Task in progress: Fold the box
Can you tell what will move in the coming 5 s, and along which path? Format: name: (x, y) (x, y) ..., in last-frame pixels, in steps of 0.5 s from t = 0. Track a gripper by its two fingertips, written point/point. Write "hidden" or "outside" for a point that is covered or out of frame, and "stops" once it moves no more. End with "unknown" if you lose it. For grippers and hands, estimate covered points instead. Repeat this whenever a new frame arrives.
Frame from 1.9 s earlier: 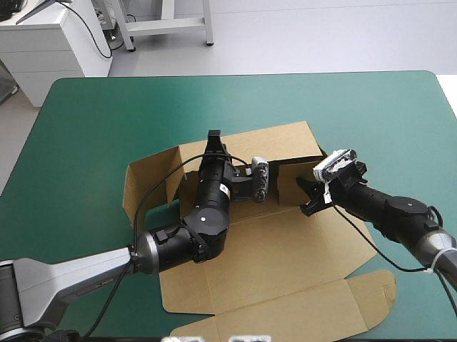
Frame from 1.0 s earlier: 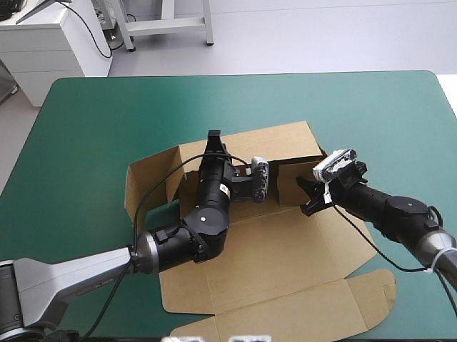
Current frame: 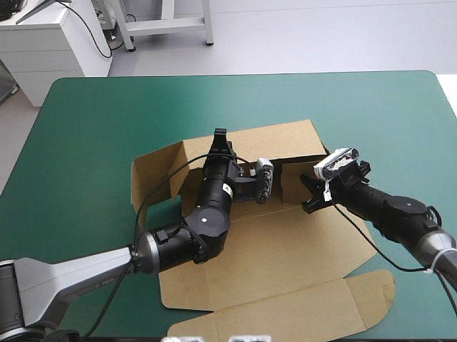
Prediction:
brown cardboard box: (264, 232) (265, 230) (268, 230) (269, 230) (269, 230) (274, 230) (282, 223) (287, 213) (288, 212) (286, 212) (281, 213)
left gripper: (224, 165)/(228, 169) (227, 165)/(231, 169) (228, 165)/(231, 169) (228, 165)/(232, 169) (228, 165)/(232, 169) (231, 165)/(235, 169) (243, 167)/(247, 171) (258, 171)/(263, 176) (247, 176)/(253, 181) (178, 171)/(182, 173) (107, 130)/(107, 137)
right gripper: (301, 177)/(306, 174) (304, 175)/(309, 172) (301, 177)/(306, 174) (300, 172)/(310, 168) (300, 165)/(316, 159) (310, 159)/(323, 154) (317, 151)/(325, 145) (315, 136)/(322, 132) (315, 129)/(321, 125) (316, 129)/(322, 125) (320, 130)/(326, 127)

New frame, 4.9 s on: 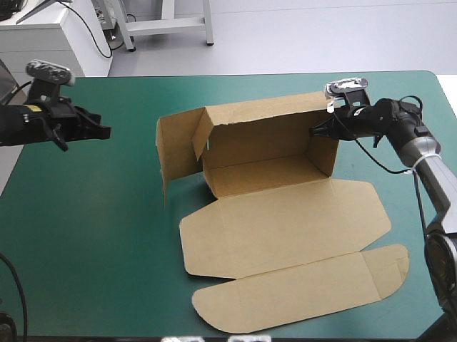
brown cardboard box: (281, 210) (284, 222) (282, 231) (275, 230) (273, 222) (273, 214) (272, 212) (272, 212) (278, 221) (287, 194) (284, 179)
left gripper: (110, 129)/(110, 136) (99, 134)/(99, 141) (92, 137)/(92, 144) (92, 137)/(92, 144) (93, 137)/(93, 144) (94, 137)/(94, 144) (94, 138)/(94, 145) (94, 138)/(94, 145) (94, 138)/(94, 145) (99, 135)/(99, 143) (110, 136)/(110, 143)
right gripper: (318, 128)/(323, 125) (328, 135)/(335, 133) (332, 143)/(339, 143) (327, 148)/(334, 148) (320, 141)/(327, 140) (311, 138)/(322, 137) (306, 146)/(333, 144) (312, 154)/(326, 152) (318, 157)/(326, 154) (344, 123)/(350, 121) (349, 109)/(355, 107)

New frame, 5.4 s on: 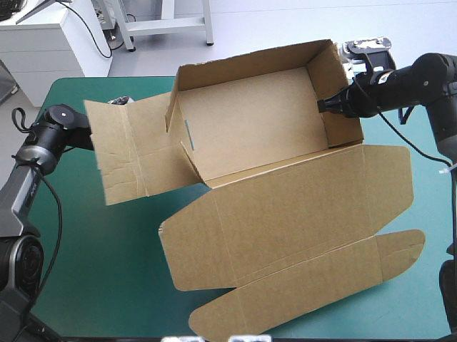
brown cardboard box: (270, 182) (289, 182) (295, 181) (301, 181) (300, 180) (296, 172) (303, 170) (316, 172) (315, 170) (309, 165) (295, 169)
left gripper: (151, 141)/(151, 148) (173, 131)/(173, 138) (190, 117)/(190, 124) (207, 106)/(207, 113) (218, 118)/(219, 125) (220, 124)/(220, 130) (217, 116)/(217, 123) (220, 127)/(219, 135) (230, 132)/(228, 141) (226, 134)/(218, 142) (210, 135)/(199, 140)
right gripper: (333, 109)/(339, 107) (335, 110)/(341, 108) (337, 111)/(343, 109) (337, 112)/(344, 109) (329, 109)/(335, 107) (323, 101)/(329, 99) (322, 95)/(328, 93) (328, 92)/(334, 90) (327, 92)/(334, 89) (328, 91)/(334, 89) (330, 99)/(337, 97)

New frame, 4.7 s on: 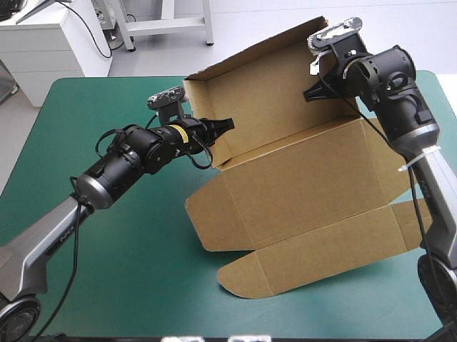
brown cardboard box: (307, 161) (285, 176) (274, 206) (268, 223) (266, 225) (265, 223) (265, 222) (265, 221) (268, 217) (270, 212) (316, 189)
left gripper: (216, 135)/(205, 143) (205, 134)/(195, 138) (210, 147)/(201, 149) (210, 160)/(201, 160) (210, 164)/(197, 163) (213, 157)/(192, 153) (213, 130)/(190, 127) (201, 120)/(181, 121) (167, 171)/(159, 187) (132, 223)/(138, 254) (111, 254)/(124, 294)
right gripper: (330, 90)/(336, 88) (330, 107)/(337, 106) (323, 142)/(330, 141) (319, 161)/(326, 160) (315, 167)/(326, 166) (305, 159)/(330, 157) (301, 143)/(332, 141) (304, 151)/(332, 150) (309, 150)/(328, 149) (313, 149)/(324, 148) (373, 136)/(377, 136)

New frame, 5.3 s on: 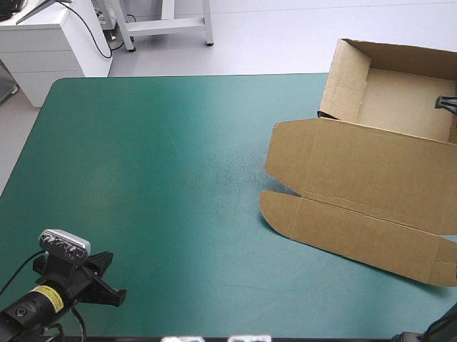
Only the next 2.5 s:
brown cardboard box: (380, 161) (387, 175) (391, 183) stops
left gripper: (111, 254)/(124, 294) (112, 253)/(124, 294) (112, 253)/(124, 293) (113, 251)/(125, 292) (108, 251)/(119, 297) (100, 252)/(110, 304)
right gripper: (456, 118)/(456, 118) (456, 130)/(456, 133) (456, 123)/(456, 127) (418, 101)/(424, 98) (354, 183)/(371, 151) (365, 268)/(380, 214)

